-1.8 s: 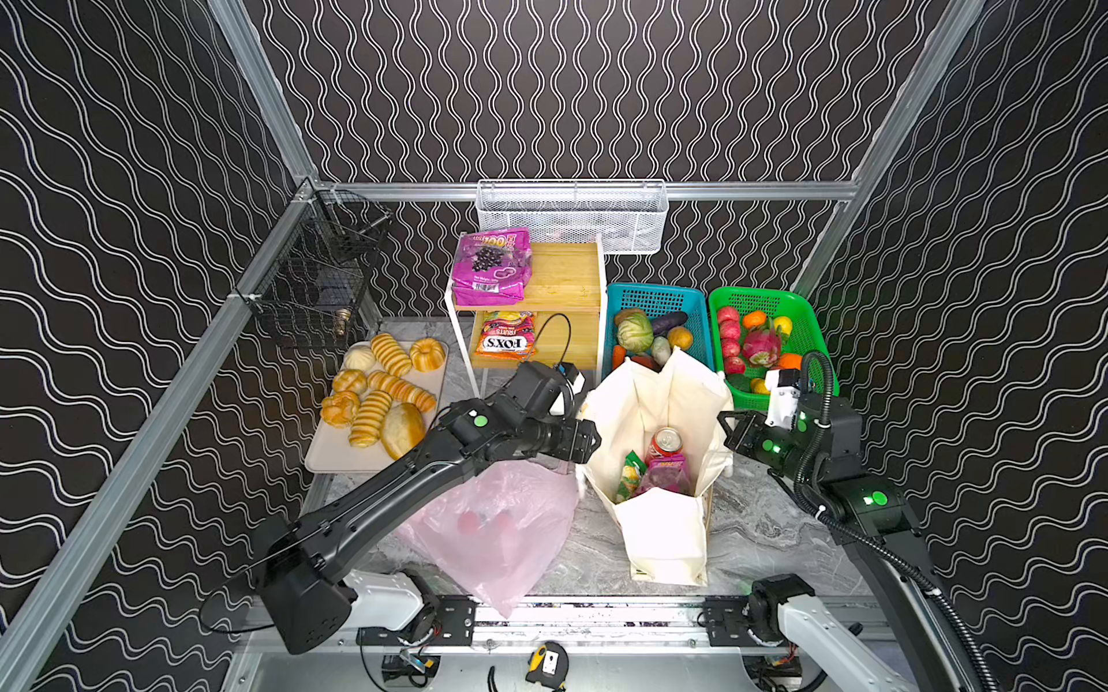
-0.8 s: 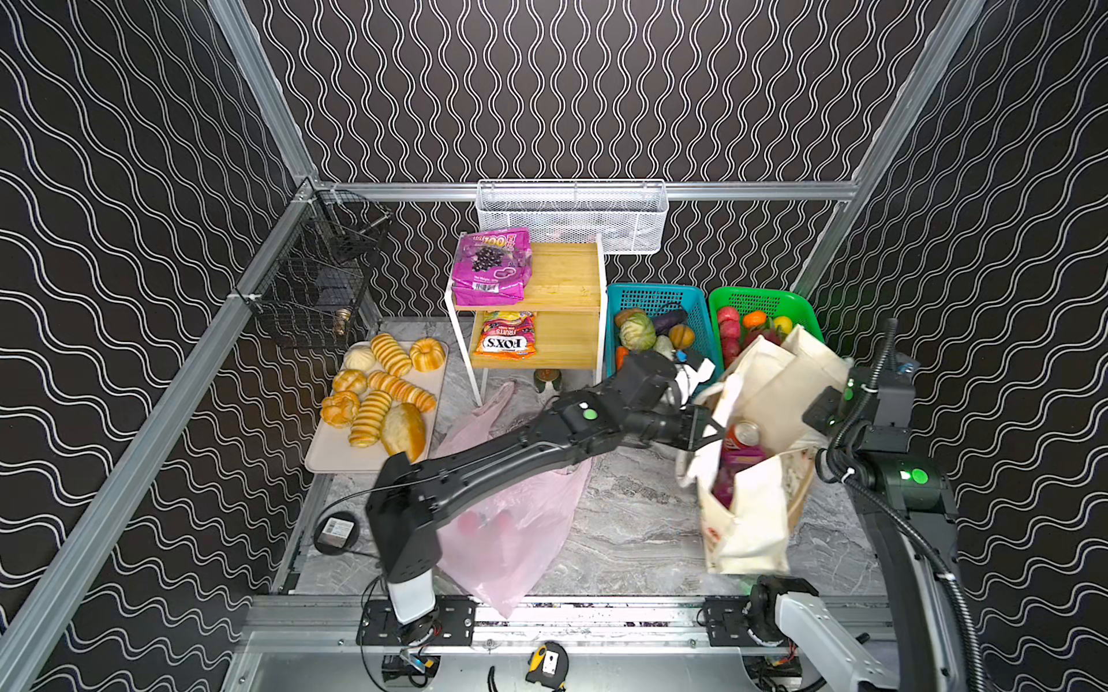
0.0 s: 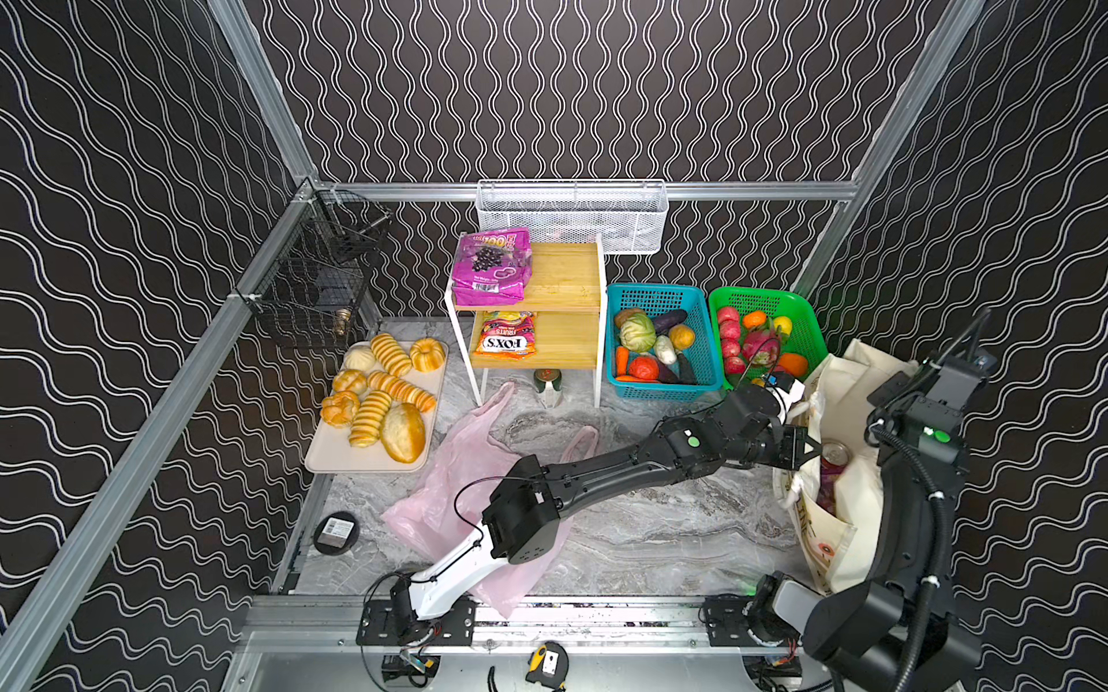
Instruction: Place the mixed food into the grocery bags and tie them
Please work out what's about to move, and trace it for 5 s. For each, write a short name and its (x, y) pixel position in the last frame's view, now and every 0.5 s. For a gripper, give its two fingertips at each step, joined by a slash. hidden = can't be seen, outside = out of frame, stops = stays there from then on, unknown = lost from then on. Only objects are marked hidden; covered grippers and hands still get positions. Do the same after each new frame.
cream canvas tote bag: (848, 465) (857, 471) (857, 476) (864, 471) (869, 471) (869, 474) (869, 477) (864, 480) (870, 477) stops
purple snack packet: (831, 484) (847, 486) (852, 490) hidden (855, 483) hidden hidden (866, 486) stops
robot's left gripper: (822, 447)/(823, 447) (826, 440)/(828, 441) (795, 421)/(832, 432) (668, 405)/(705, 418) (629, 414)/(665, 422) (628, 417)/(664, 424) (636, 418)/(672, 426) (628, 414)/(663, 421) (615, 406)/(649, 411) (617, 406)/(650, 410) (590, 409)/(625, 412)
robot's right gripper: (908, 387)/(921, 396) (902, 319)/(950, 348) (856, 327)/(892, 349) (718, 393)/(735, 401) (755, 461)/(788, 480) (752, 433)/(781, 452) (756, 368)/(805, 381) (840, 351)/(893, 384) (830, 359)/(843, 368) (820, 346)/(831, 350) (835, 317)/(880, 336)

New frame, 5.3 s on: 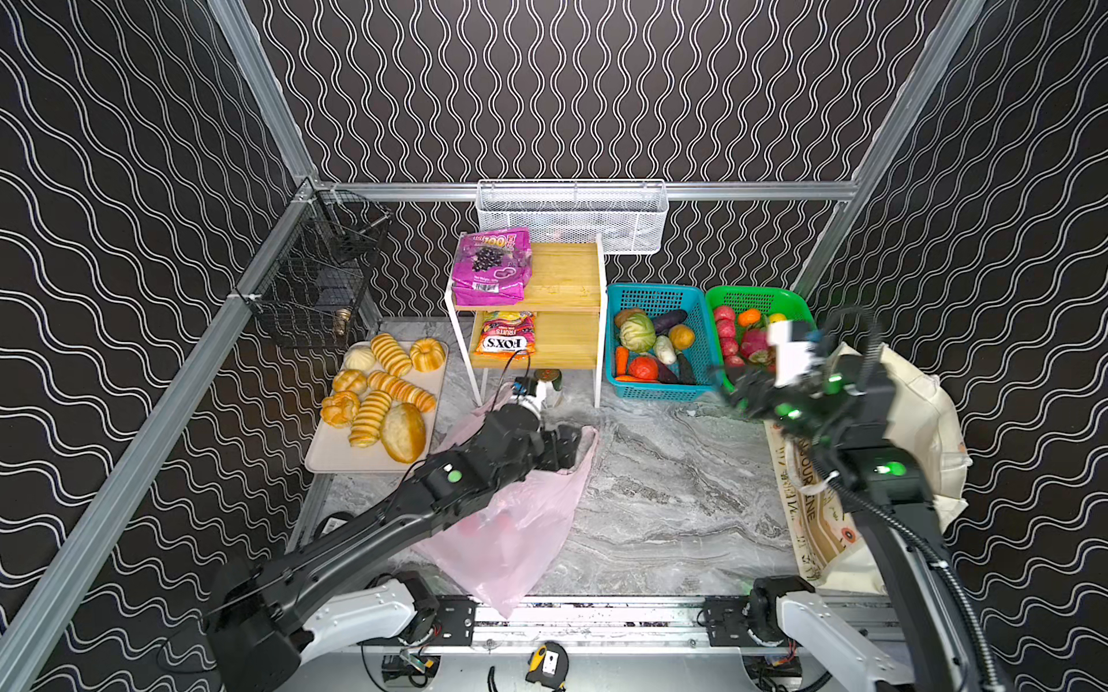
pink plastic bag: (493, 507) (493, 507) (497, 511) (501, 512) (519, 511) (599, 497) (567, 499) (539, 496) (543, 505) (548, 501) (555, 497)
robot's left gripper: (543, 433)/(579, 434) (495, 484)/(528, 467) (500, 470)/(534, 454) (503, 468)/(528, 457) (514, 460)/(515, 459) (584, 468)/(585, 468) (592, 439)/(593, 439) (578, 434)/(578, 434) (540, 464)/(540, 465) (557, 461)/(557, 461) (563, 451)/(564, 453)
robot's right gripper: (704, 371)/(723, 372) (572, 462)/(596, 455) (584, 466)/(609, 459) (592, 463)/(619, 455) (600, 458)/(629, 451) (681, 409)/(708, 418) (638, 458)/(655, 459) (577, 524)/(597, 514) (669, 480)/(697, 475) (673, 469)/(698, 464) (617, 481)/(637, 467)

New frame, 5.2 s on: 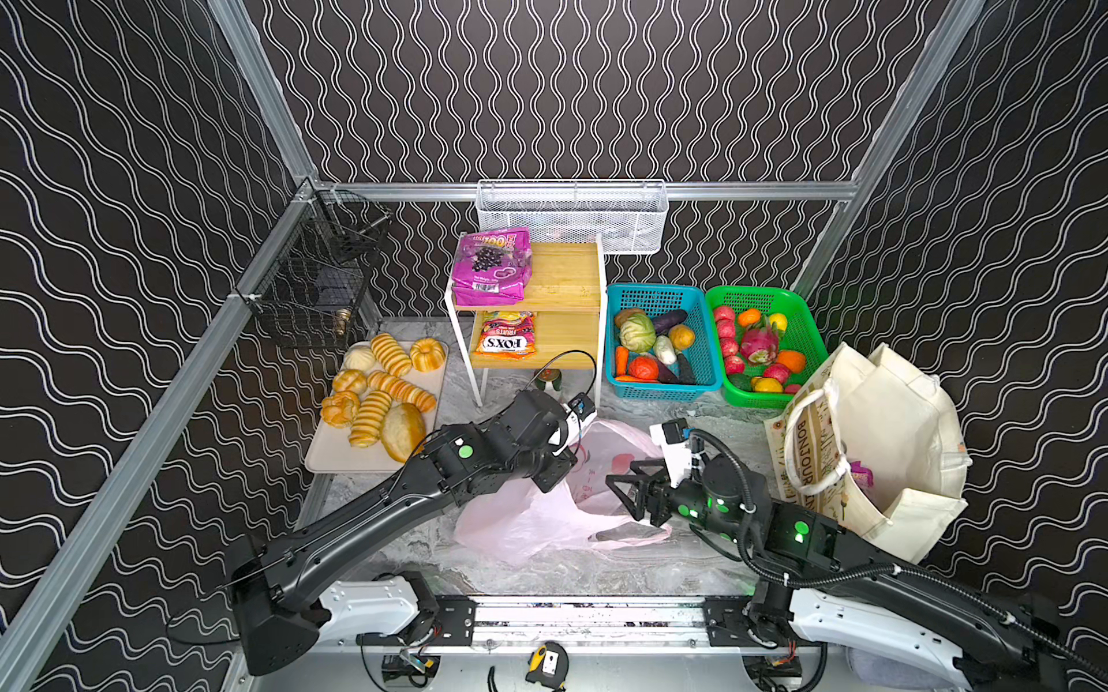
pink plastic bag: (557, 497) (557, 500) (555, 502) (549, 507) (569, 496) (578, 494) (582, 494) (579, 492) (560, 484) (542, 483) (532, 483)
robot's left gripper: (566, 450)/(567, 451) (568, 458)/(568, 458) (566, 454)/(572, 459) (561, 441)/(597, 462) (571, 473)/(612, 496) (598, 477)/(644, 500) (608, 477)/(621, 482) (591, 463)/(591, 463) (552, 440)/(552, 440) (513, 444)/(514, 444) (527, 439)/(527, 439)
robot's right gripper: (609, 477)/(632, 463) (628, 459)/(655, 429) (634, 444)/(634, 444) (624, 436)/(624, 436) (642, 417)/(642, 417) (643, 415)/(643, 415) (649, 414)/(649, 414) (635, 413)/(645, 408) (668, 360)/(693, 354) (671, 352)/(696, 359) (638, 324)/(666, 333)

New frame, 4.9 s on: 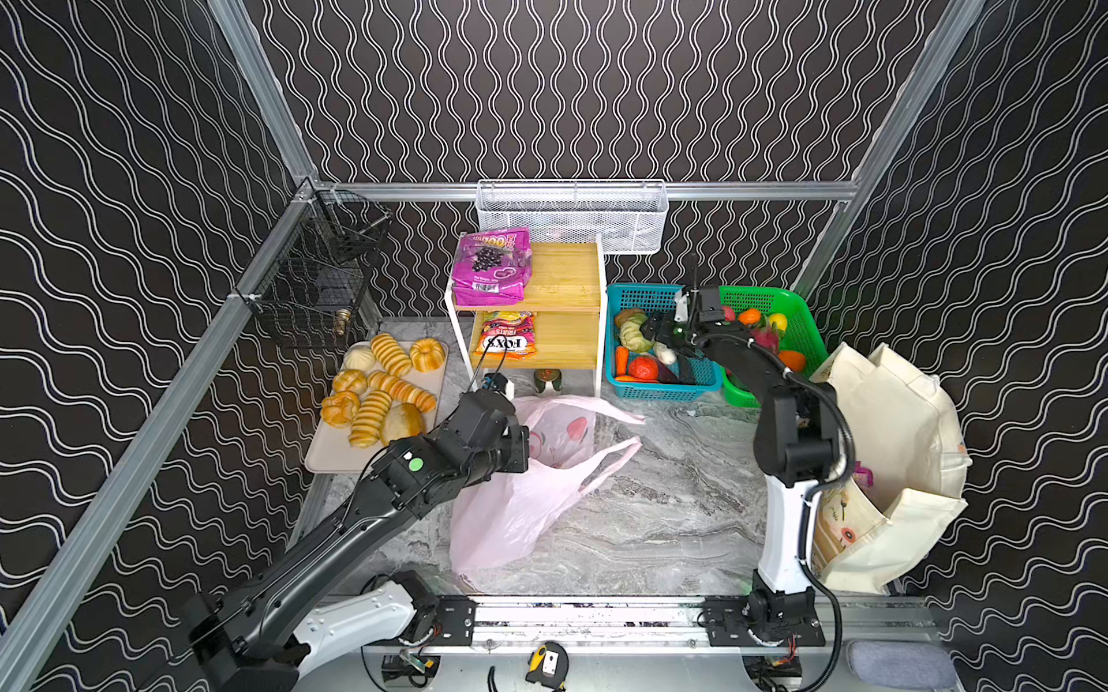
pink plastic bag: (532, 483) (538, 483) (542, 481) (546, 478) (548, 474) (549, 468) (550, 462) (554, 462) (561, 465) stops
green cabbage: (635, 332) (635, 332) (630, 372) (624, 411) (615, 427) (603, 426) (592, 426) hidden hidden hidden hidden
robot's left gripper: (523, 439)/(523, 439) (537, 438)/(537, 438) (535, 441)/(535, 441) (536, 438)/(536, 438) (549, 435)/(549, 435) (557, 434)/(557, 434) (568, 423)/(568, 423) (565, 419)/(565, 419) (560, 419)/(560, 419) (552, 416)/(552, 415) (523, 423)/(523, 423)
robot's right gripper: (641, 327)/(668, 337) (627, 322)/(651, 329) (649, 306)/(659, 308) (641, 378)/(649, 375) (611, 424)/(618, 419) (602, 447)/(612, 443) (577, 428)/(591, 426) (573, 427)/(595, 419) (578, 427)/(604, 415) (590, 417)/(617, 403) (635, 375)/(668, 359)

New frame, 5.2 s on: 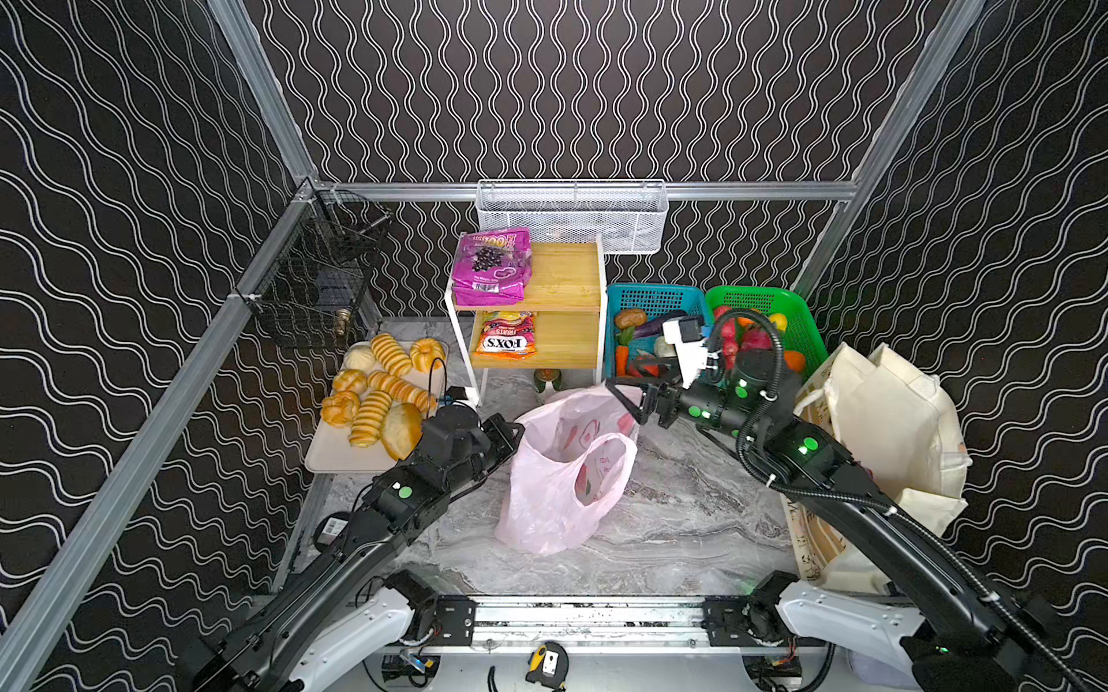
robot's left gripper: (522, 427)/(522, 427) (524, 415)/(524, 415) (517, 414)/(517, 414) (508, 422)/(508, 422) (511, 398)/(544, 398) (566, 374)/(583, 402) (596, 358)/(601, 399) (613, 377)/(613, 420) (620, 385)/(620, 386) (617, 375)/(617, 375) (580, 373)/(581, 373)
robot's right gripper: (608, 384)/(632, 365) (585, 429)/(607, 418) (590, 447)/(612, 430) (618, 408)/(635, 402) (620, 413)/(627, 406) (616, 405)/(622, 399) (618, 406)/(624, 398) (618, 406)/(624, 397) (617, 416)/(627, 407) (619, 461)/(622, 441) (654, 450)/(676, 416)

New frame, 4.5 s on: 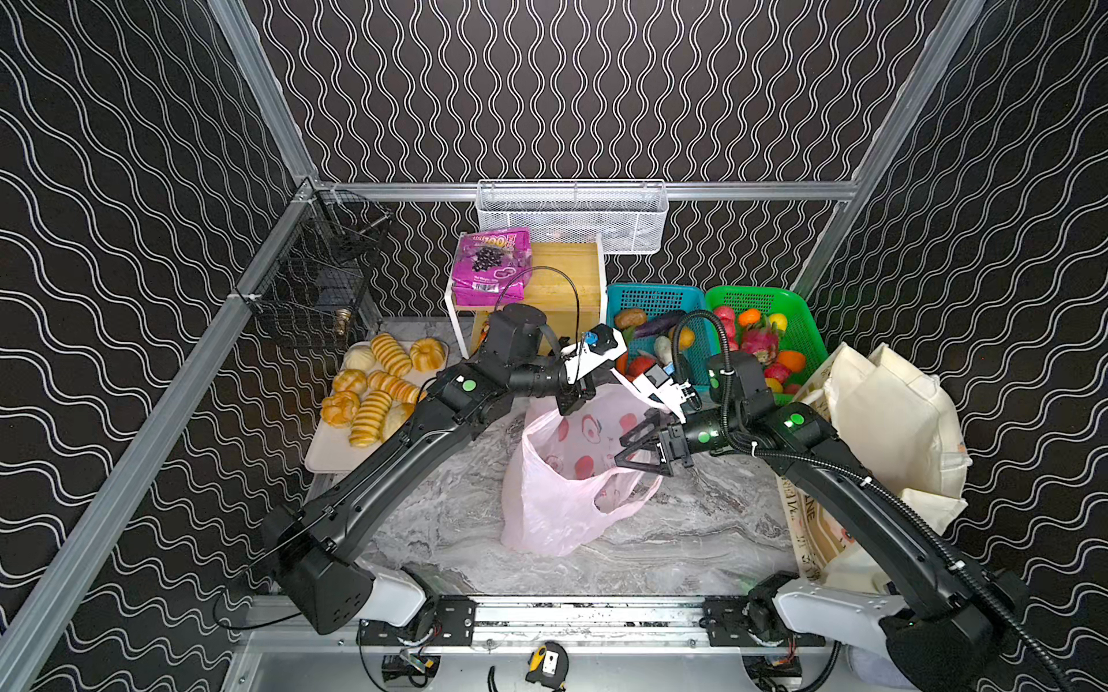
white radish with green leaves: (663, 351) (663, 351) (663, 351) (663, 351) (665, 350) (671, 340) (658, 385) (625, 442) (634, 459) (614, 456) (572, 437)
robot's left gripper: (617, 375)/(617, 375) (580, 373)/(581, 373) (570, 360)/(571, 360) (573, 344)/(574, 344) (581, 343)/(582, 343) (578, 346)/(578, 346) stops
robot's right gripper: (619, 461)/(622, 441) (654, 450)/(676, 416) (673, 378)/(697, 386) (660, 350)/(688, 358) (658, 352)/(674, 356) (677, 345)/(687, 347) (671, 406)/(679, 405) (642, 460)/(648, 455) (659, 483)/(664, 477) (642, 466)/(645, 460) (586, 432)/(601, 423)

